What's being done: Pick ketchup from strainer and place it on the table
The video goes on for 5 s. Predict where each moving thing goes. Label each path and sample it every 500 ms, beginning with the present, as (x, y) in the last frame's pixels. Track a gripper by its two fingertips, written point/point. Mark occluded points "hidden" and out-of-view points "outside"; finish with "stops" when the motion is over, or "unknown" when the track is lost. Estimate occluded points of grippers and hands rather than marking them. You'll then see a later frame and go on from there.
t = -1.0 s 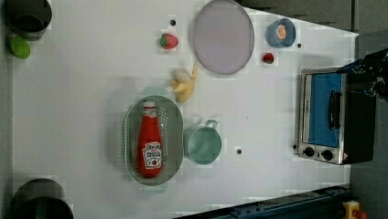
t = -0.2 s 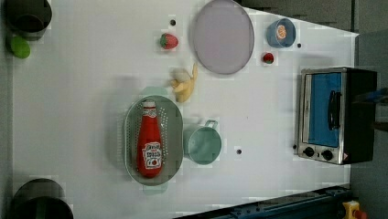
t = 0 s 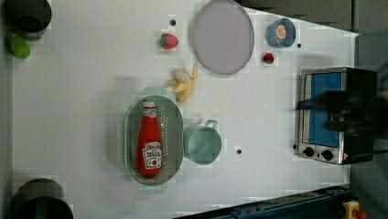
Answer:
red ketchup bottle: (150, 143) (150, 143) (150, 143) (150, 143) (150, 143) (147, 142) (146, 142) (158, 142) (201, 126) (263, 96) (315, 78)
black robot gripper: (296, 108)/(324, 126) (200, 152)/(232, 163) (149, 152)/(178, 159) (143, 152)/(172, 157) (138, 151)/(165, 155) (134, 148)/(159, 152) (132, 147)/(156, 151) (142, 147)/(168, 153) (185, 127)/(210, 138) (249, 92)/(272, 108) (303, 71)/(324, 89)

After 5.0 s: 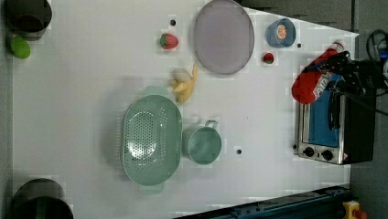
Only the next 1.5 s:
red ketchup bottle: (316, 76) (295, 103) (266, 114) (249, 119)
black robot gripper: (305, 69)/(326, 87) (286, 97)/(305, 113) (257, 108)/(275, 122) (247, 109)/(262, 125)

